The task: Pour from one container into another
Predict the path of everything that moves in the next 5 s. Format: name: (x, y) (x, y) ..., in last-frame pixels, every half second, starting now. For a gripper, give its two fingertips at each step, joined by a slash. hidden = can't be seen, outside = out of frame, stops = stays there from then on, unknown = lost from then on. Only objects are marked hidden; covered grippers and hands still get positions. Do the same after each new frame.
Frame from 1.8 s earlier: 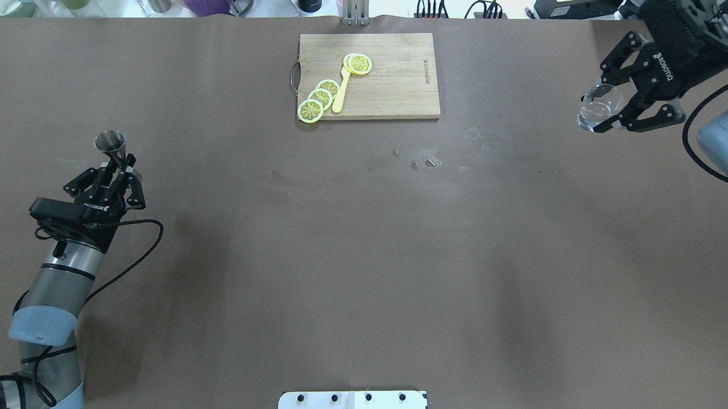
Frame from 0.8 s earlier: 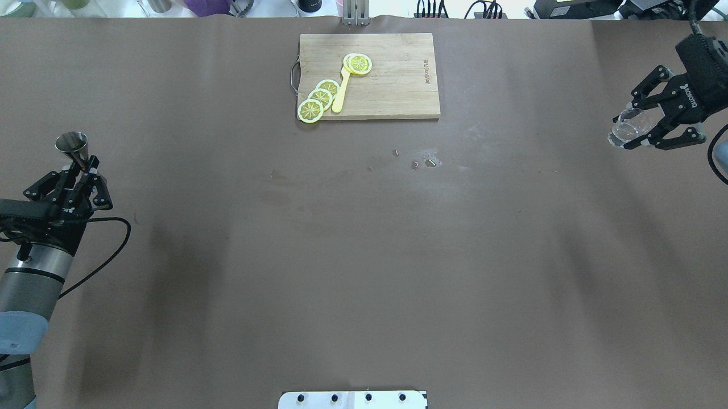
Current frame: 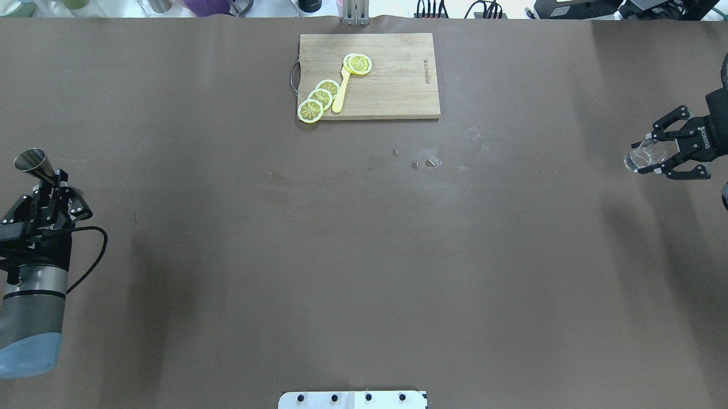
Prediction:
steel jigger: (48, 177) (49, 184) (50, 192) (59, 205) (69, 213) (72, 216) (75, 220) stops
small clear glass cup: (645, 157) (633, 150) (621, 145) (610, 152) (606, 161) (606, 166) (605, 171) stops
robot's left gripper: (49, 174)/(61, 172) (47, 182)/(59, 180) (47, 186)/(60, 184) (58, 201)/(70, 200) (66, 208)/(78, 207) (70, 210)/(81, 209) (69, 212)/(90, 210) (58, 219)/(105, 215) (49, 214)/(99, 215) (41, 219)/(91, 221) (44, 226)/(95, 232)
robot's right gripper: (635, 169)/(629, 148) (622, 167)/(618, 146) (612, 156)/(609, 136) (601, 164)/(597, 143) (599, 171)/(594, 151) (598, 177)/(593, 157) (597, 183)/(592, 163) (596, 183)/(591, 163) (598, 187)/(592, 161) (601, 189)/(591, 151) (579, 166)/(572, 128)

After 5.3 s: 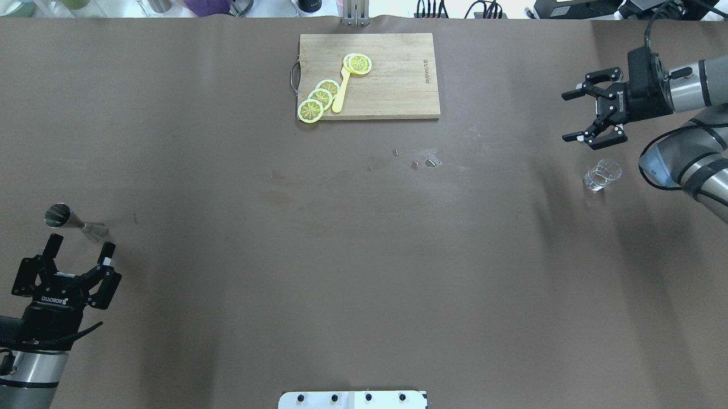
robot's left gripper: (59, 234)/(108, 241) (130, 249)/(181, 256) (183, 246)/(239, 250) (211, 235)/(265, 243) (207, 178)/(255, 186) (95, 129)/(143, 128) outside/(2, 131) outside outside outside outside
robot's right gripper: (562, 138)/(561, 100) (556, 75)/(571, 43) (600, 20)/outside (630, 28)/(667, 18) (671, 58)/(714, 56) outside outside outside outside stops

